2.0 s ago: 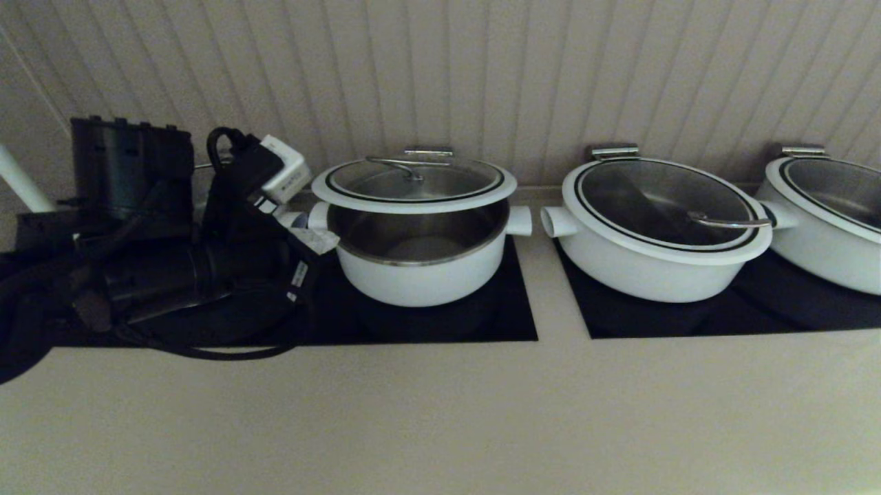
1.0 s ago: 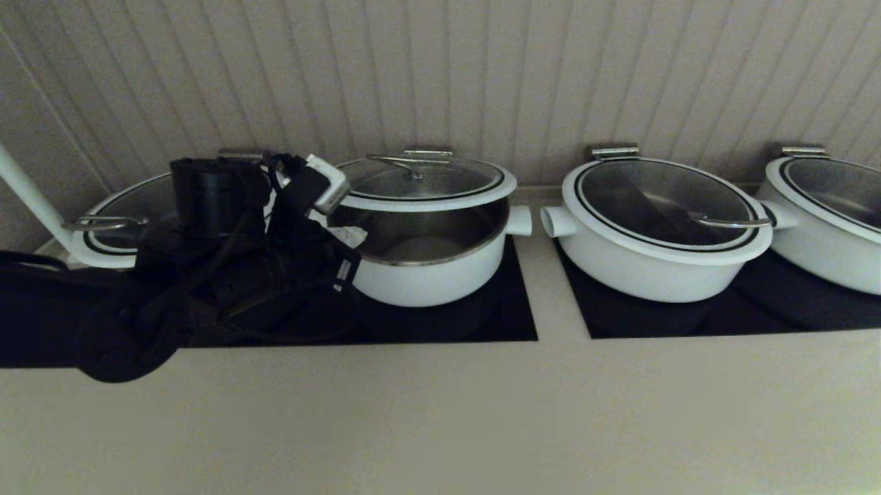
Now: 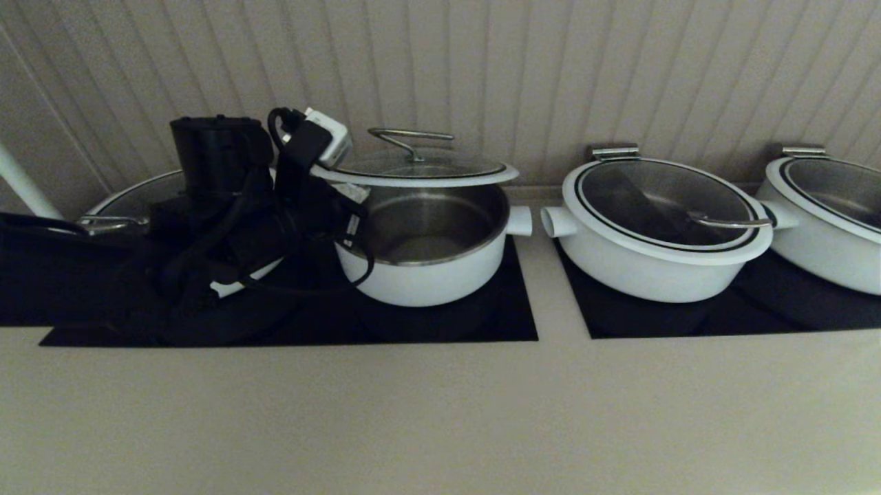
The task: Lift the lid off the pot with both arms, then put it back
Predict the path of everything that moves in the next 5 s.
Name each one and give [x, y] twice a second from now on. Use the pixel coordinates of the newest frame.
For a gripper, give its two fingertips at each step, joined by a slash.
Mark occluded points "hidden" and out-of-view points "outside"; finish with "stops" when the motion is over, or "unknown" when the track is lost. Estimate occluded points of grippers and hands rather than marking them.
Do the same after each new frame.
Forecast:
glass pot lid with white rim: [416, 166] [416, 153] [416, 142] [416, 131] [416, 121] [415, 112] [414, 103] stops
robot's left gripper: [368, 186]/[370, 187] [363, 160]/[365, 161] [362, 138]/[365, 138] [365, 119]/[367, 120] [367, 99]/[369, 99] [367, 83]/[369, 84] [367, 64]/[369, 65] [368, 54]/[370, 55] [367, 57]/[370, 58] [360, 52]/[362, 53] [335, 47]/[337, 48]

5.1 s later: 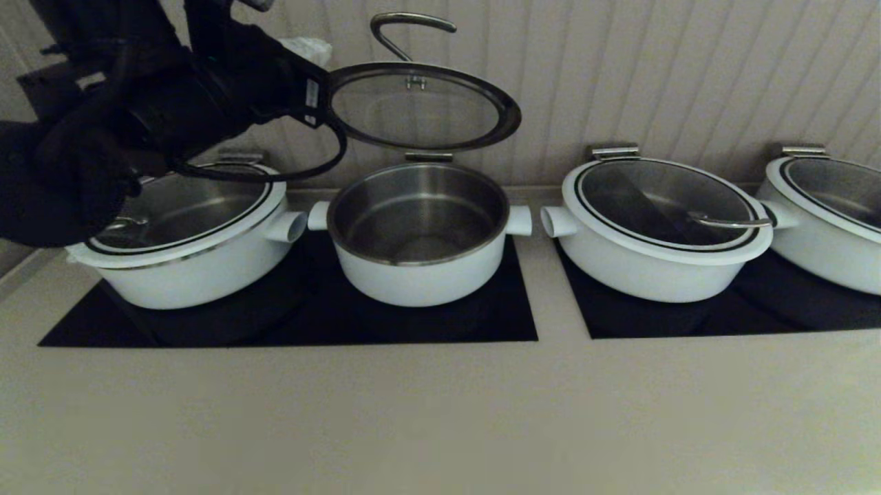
robot's left gripper: [327, 43]/[330, 45] outside/[288, 0] outside [257, 4]/[259, 7] [280, 24]/[282, 26] [290, 15]/[292, 18] [318, 42]/[320, 45] [353, 32]/[354, 34] [369, 39]/[370, 42] [361, 39]/[363, 41] [349, 71]/[351, 73]

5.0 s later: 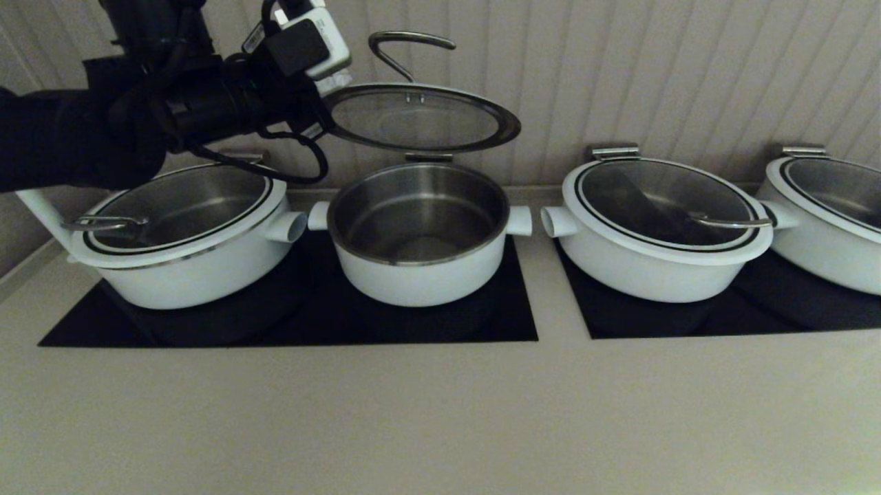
glass pot lid with white rim: [416, 115] [416, 124] [416, 131] [416, 132] [416, 132] [416, 132] [416, 134] [416, 138] [416, 146] [416, 155] [416, 165]
robot's left gripper: [349, 71]/[351, 73] [347, 94]/[348, 96] [343, 103]/[344, 105] [334, 121]/[336, 123] [315, 96]/[316, 99] [317, 91]/[318, 93] [326, 103]/[328, 105] [330, 116]/[332, 118] [331, 131]/[332, 133] [334, 147]/[335, 149] [342, 163]/[344, 165]

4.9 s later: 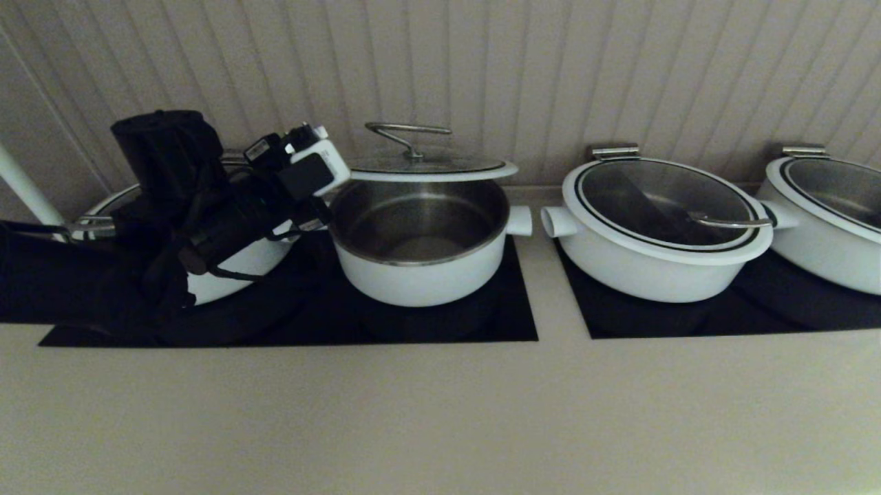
glass pot lid with white rim: [416, 164] [414, 174] [414, 179] [414, 181] [414, 189] [414, 192] [415, 187] [414, 188] [414, 190] [414, 192] [416, 199]
robot's left gripper: [341, 159]/[342, 161] [344, 175]/[346, 177] [346, 189]/[347, 191] [353, 192]/[354, 194] [365, 208]/[366, 210] [368, 228]/[369, 230] [369, 224]/[370, 226] [368, 219]/[369, 221] [333, 241]/[334, 242] [332, 188]/[333, 190] [345, 201]/[346, 203]

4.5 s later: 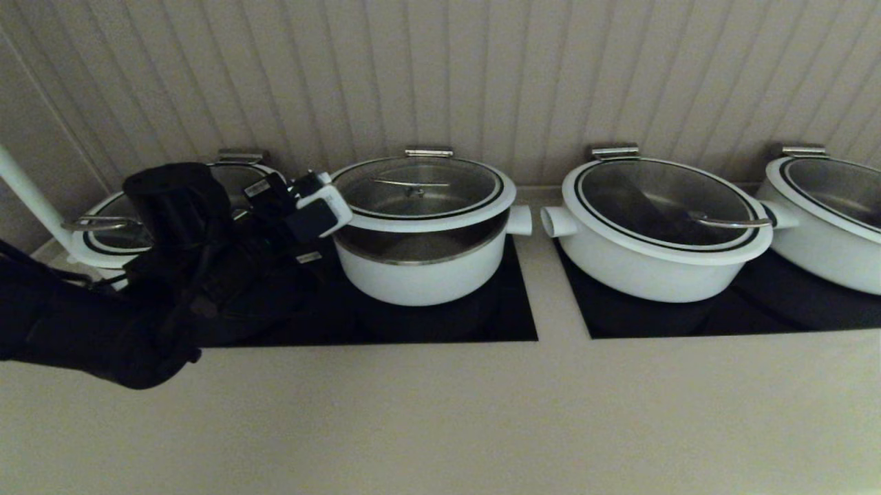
glass pot lid with white rim: [414, 193] [416, 199] [418, 206] stops
robot's left gripper: [333, 188]/[334, 190] [346, 202]/[347, 203] [355, 217]/[356, 219] [356, 237]/[357, 239] [356, 243]/[357, 244] [350, 248]/[351, 250] [336, 244]/[338, 245] [293, 232]/[295, 234] [207, 232]/[210, 234] [158, 284]/[162, 285] [139, 433]/[143, 434]

